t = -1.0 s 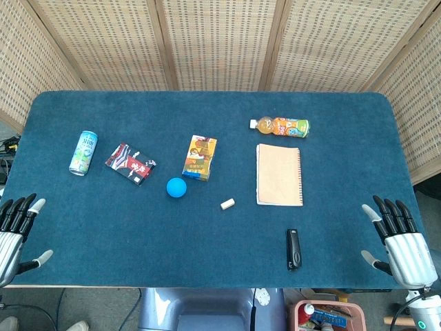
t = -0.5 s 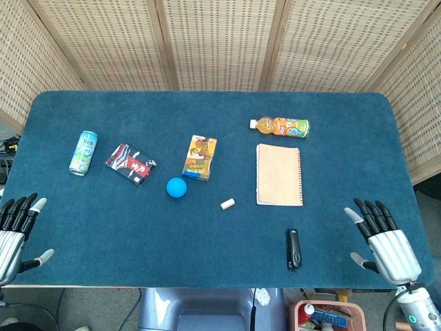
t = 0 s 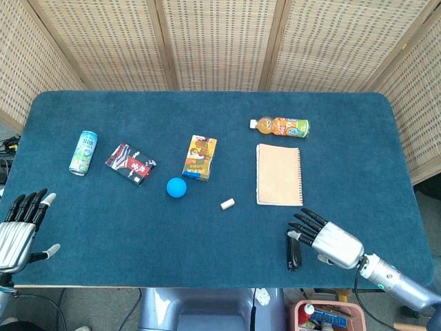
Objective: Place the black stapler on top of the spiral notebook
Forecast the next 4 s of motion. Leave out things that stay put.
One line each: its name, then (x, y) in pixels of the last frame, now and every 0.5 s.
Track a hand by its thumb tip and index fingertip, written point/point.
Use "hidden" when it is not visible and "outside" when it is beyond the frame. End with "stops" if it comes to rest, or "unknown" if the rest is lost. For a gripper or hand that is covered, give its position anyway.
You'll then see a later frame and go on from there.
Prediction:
black stapler: (294, 249) (294, 249) (287, 247) (281, 229) (274, 183) (274, 174) (278, 185) stops
left robot hand: (59, 246)/(55, 194) (61, 241)/(58, 190) (62, 239)/(58, 189) (62, 239)/(58, 188) (61, 236)/(57, 185) (61, 234)/(56, 184) (61, 234)/(57, 184) (62, 234)/(57, 184) (63, 238)/(59, 188)
right robot hand: (319, 257)/(289, 234) (295, 258)/(269, 247) (289, 251)/(277, 247) (283, 234)/(271, 230) (276, 188)/(265, 185) (276, 181)/(265, 177) (280, 185)/(263, 177) (289, 179)/(267, 162) (310, 195)/(292, 165)

